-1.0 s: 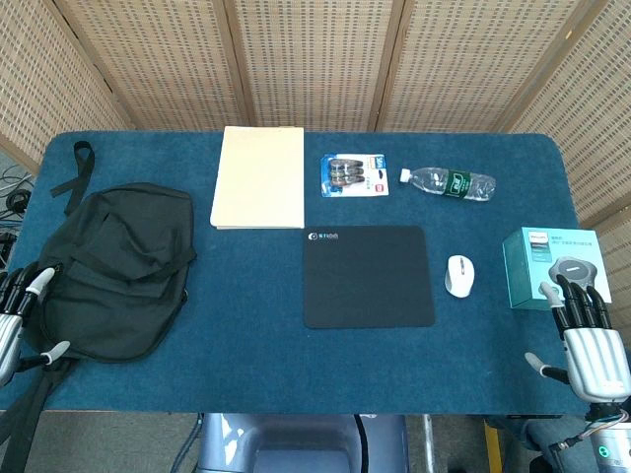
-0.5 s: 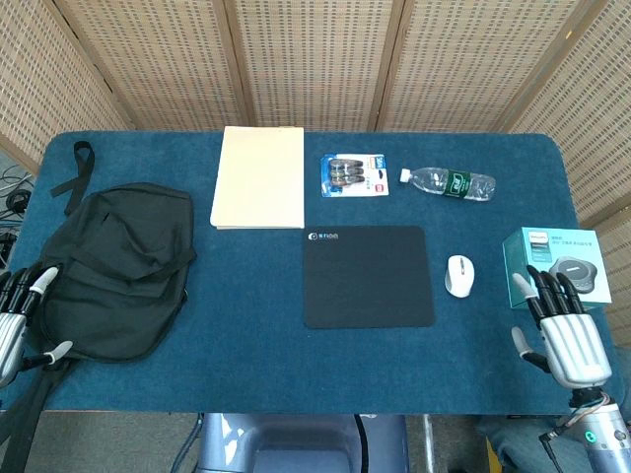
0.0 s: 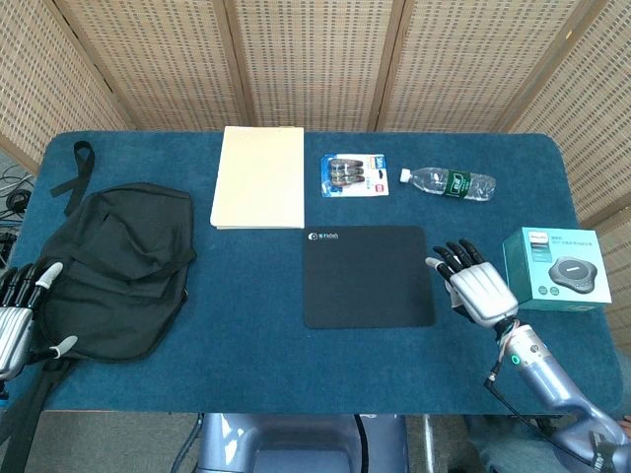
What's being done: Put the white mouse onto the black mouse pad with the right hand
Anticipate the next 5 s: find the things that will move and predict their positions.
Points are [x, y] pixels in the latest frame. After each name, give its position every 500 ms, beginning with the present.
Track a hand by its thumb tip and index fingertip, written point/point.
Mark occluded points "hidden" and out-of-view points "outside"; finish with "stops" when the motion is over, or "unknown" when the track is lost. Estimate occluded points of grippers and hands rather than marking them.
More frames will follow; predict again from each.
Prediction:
white mouse: hidden hidden hidden [470, 286] [477, 294] [479, 297] [479, 297] [479, 297] [463, 290] [395, 286] [358, 281]
left hand: [76, 338]/[61, 264] [76, 334]/[60, 260] [78, 332]/[62, 259] [75, 330]/[59, 258] [74, 330]/[56, 257] [74, 330]/[56, 257] [73, 330]/[54, 257] [71, 328]/[51, 255] [72, 328]/[53, 255] [77, 329]/[59, 256] [72, 327]/[54, 254]
right hand: [447, 284]/[427, 260] [446, 284]/[426, 255] [447, 286]/[430, 259] [464, 283]/[452, 262] [478, 292]/[464, 264] [486, 315]/[455, 268] [488, 321]/[454, 276] [487, 316]/[463, 286] [470, 308]/[451, 282] [399, 301]/[379, 284] [355, 299]/[333, 295]

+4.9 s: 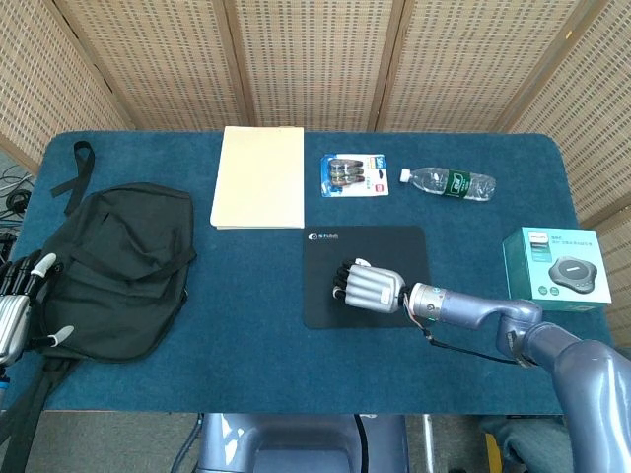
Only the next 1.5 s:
right hand: [357, 298]/[335, 295] [349, 303]/[324, 297] [356, 302]/[327, 291] [442, 305]/[417, 257]

